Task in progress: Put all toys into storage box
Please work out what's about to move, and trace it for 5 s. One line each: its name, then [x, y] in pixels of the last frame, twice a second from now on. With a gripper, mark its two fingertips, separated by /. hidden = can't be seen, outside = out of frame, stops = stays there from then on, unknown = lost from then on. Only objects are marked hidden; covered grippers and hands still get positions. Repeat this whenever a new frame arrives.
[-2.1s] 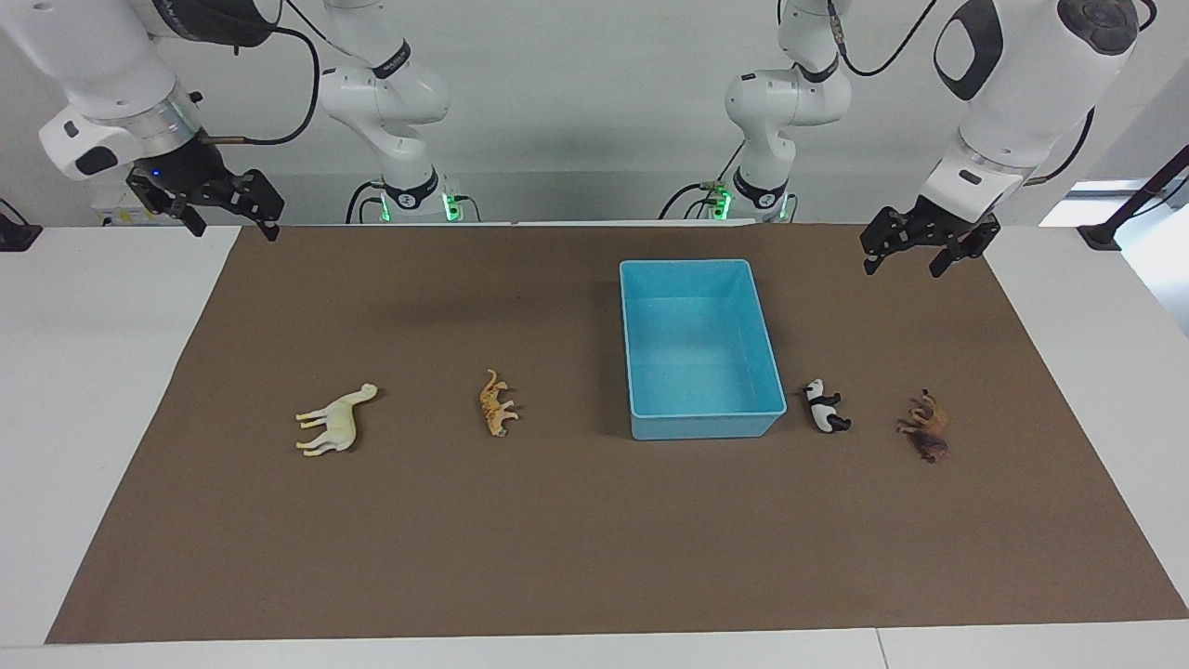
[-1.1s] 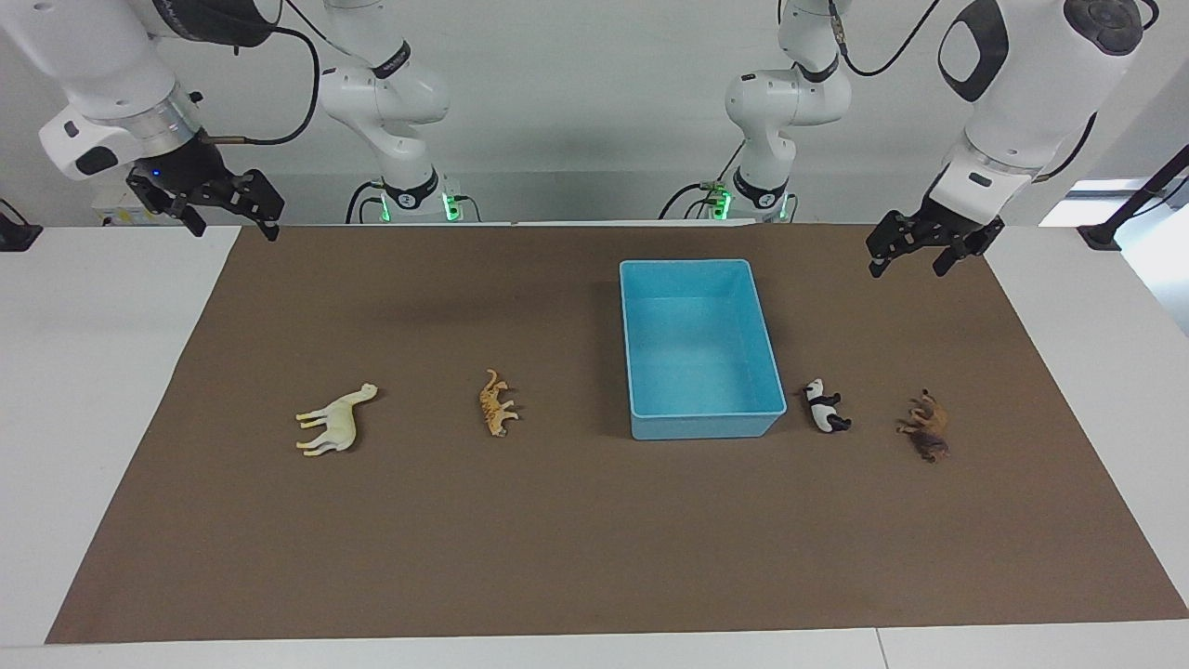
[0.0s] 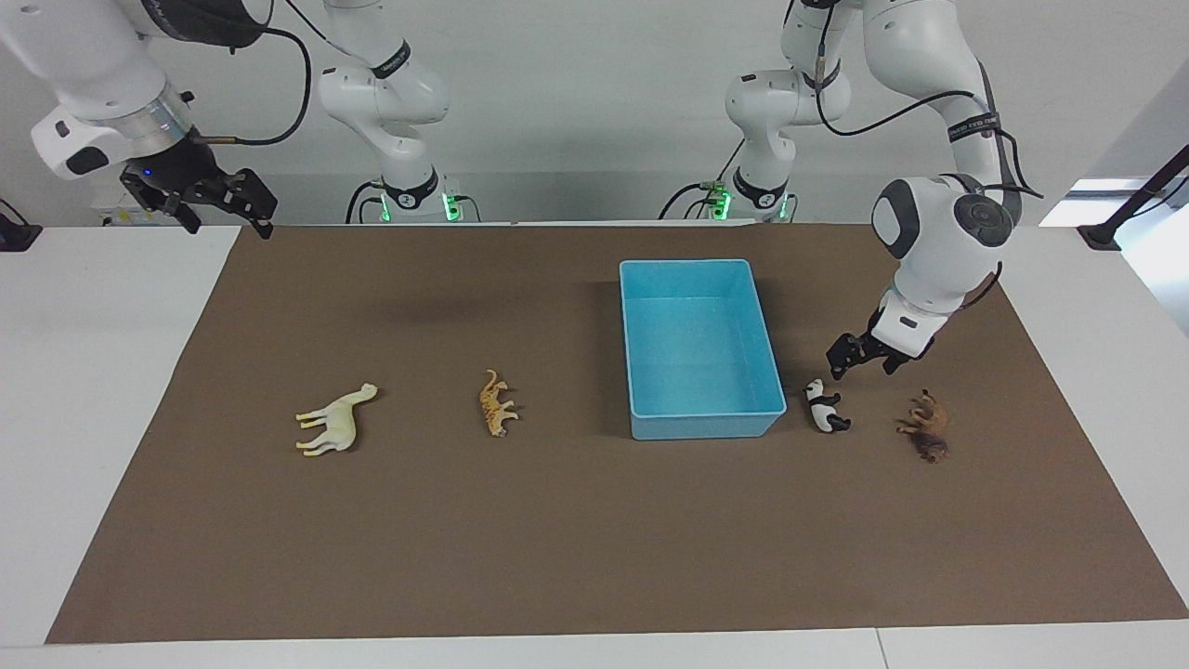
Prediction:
black and white toy panda: [825, 407] [825, 407] [825, 407] [825, 407] [828, 407] [853, 392] [729, 358] [699, 379] [684, 388] stops
cream toy horse: [334, 420] [334, 420] [334, 420] [334, 420] [334, 420] [334, 420] [334, 420] [336, 422] [336, 425] [343, 427] [486, 356]
robot's left gripper: [840, 377]/[888, 371] [834, 394]/[880, 385] [811, 414]/[854, 403] [808, 413]/[850, 402] [813, 410]/[839, 402] [840, 378]/[866, 368] [702, 355]/[728, 341] [701, 352]/[742, 330] [806, 368]/[853, 355] [912, 390]/[963, 386] [917, 431]/[965, 426]
robot's right gripper: [197, 229]/[265, 234] [196, 229]/[264, 234] [196, 229]/[263, 234] [216, 282]/[280, 287] [270, 378]/[329, 379] [290, 417]/[349, 409] [302, 440]/[358, 430] [312, 444]/[358, 436] [323, 444]/[350, 440] [331, 443]/[359, 438] [483, 362]/[514, 361]

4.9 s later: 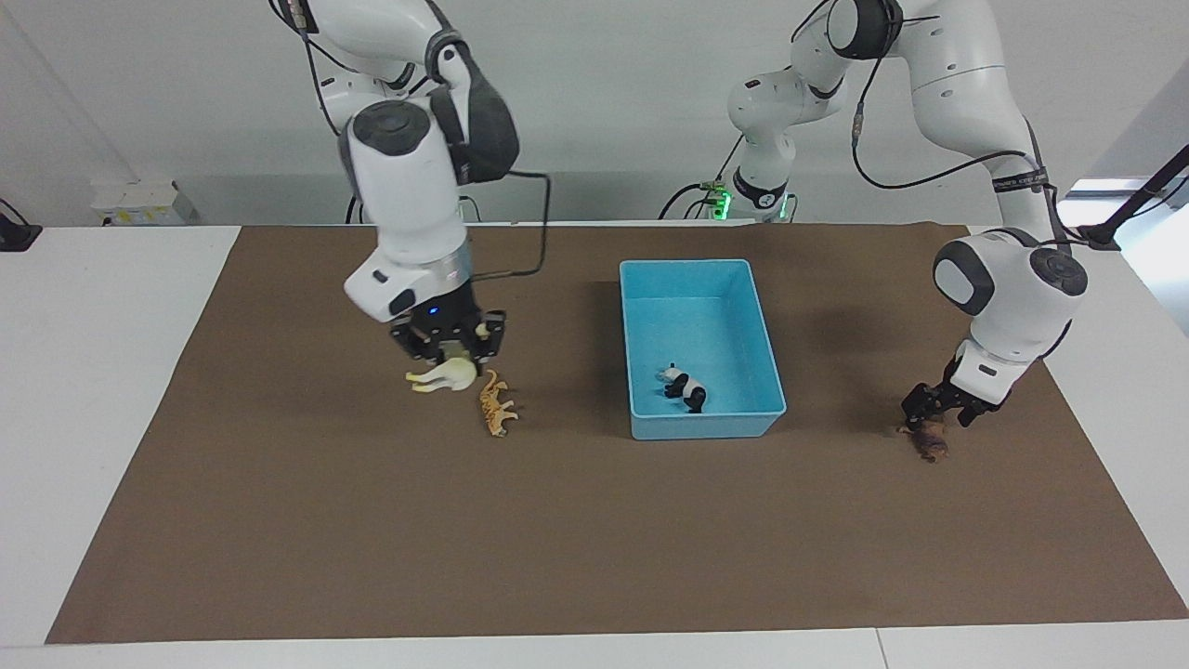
cream toy horse: [450, 366] [632, 319] [687, 324] [701, 358] stops
brown toy lion: [925, 426] [925, 426] [924, 424] [918, 419] [853, 363] [682, 331] [671, 342] [656, 342] stops
orange toy tiger: [496, 403] [496, 403] [496, 403] [496, 403] [496, 403] [496, 403] [496, 403] [496, 403] [493, 404] [505, 395] [574, 363]
robot's left gripper: [916, 426]/[965, 421] [920, 445]/[967, 439] [916, 449]/[938, 444] [920, 434]/[941, 426] [809, 380]/[826, 367] [680, 363]/[697, 351] [683, 360]/[720, 333] [774, 346]/[819, 326] [847, 326]/[899, 316] [855, 300]/[907, 290] [866, 281]/[924, 281]
robot's right gripper: [446, 375]/[477, 374] [662, 320]/[692, 316] [700, 350]/[725, 346] [673, 346]/[727, 344] [553, 368]/[615, 374] [483, 402]/[541, 402] [471, 417]/[523, 415] [470, 422]/[519, 418] [489, 424]/[500, 423] [503, 412]/[512, 411] [622, 351]/[633, 350]

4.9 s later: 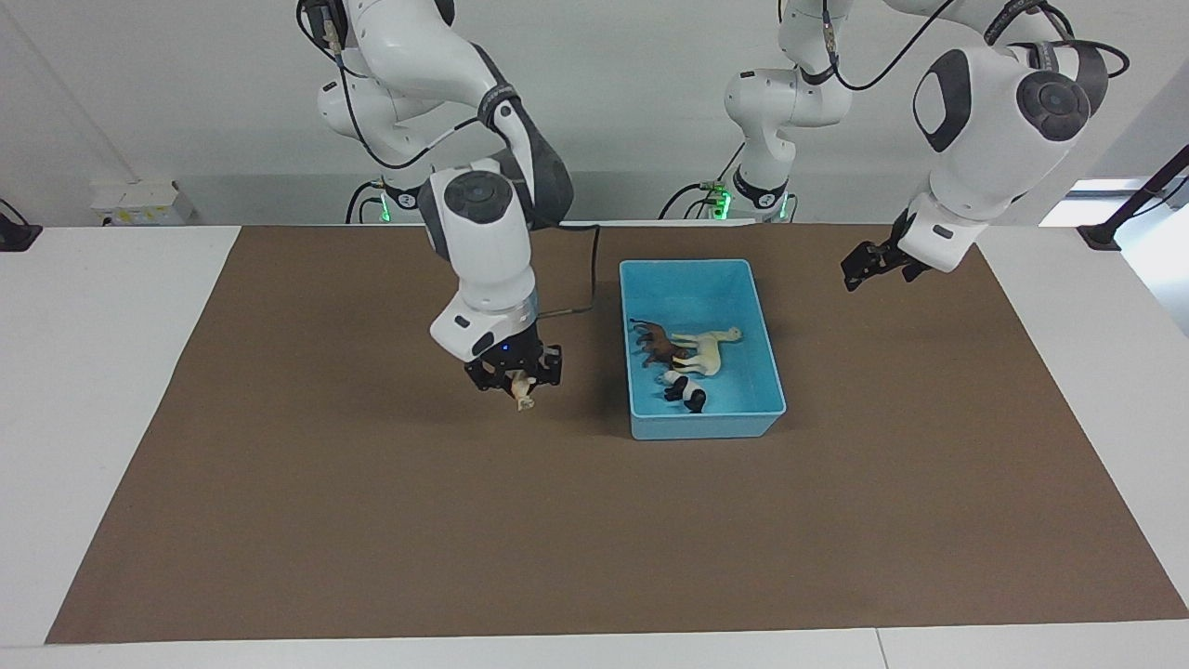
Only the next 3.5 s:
orange toy tiger: [520, 381] [710, 320] [710, 361] [715, 380] [721, 389] stops
robot's right gripper: [577, 363]/[588, 362] [712, 338]/[722, 336] [695, 353]/[735, 349] [568, 344]/[633, 344] [322, 375]/[394, 365] [258, 322]/[325, 318] [231, 248]/[299, 245] [212, 243]/[282, 243]

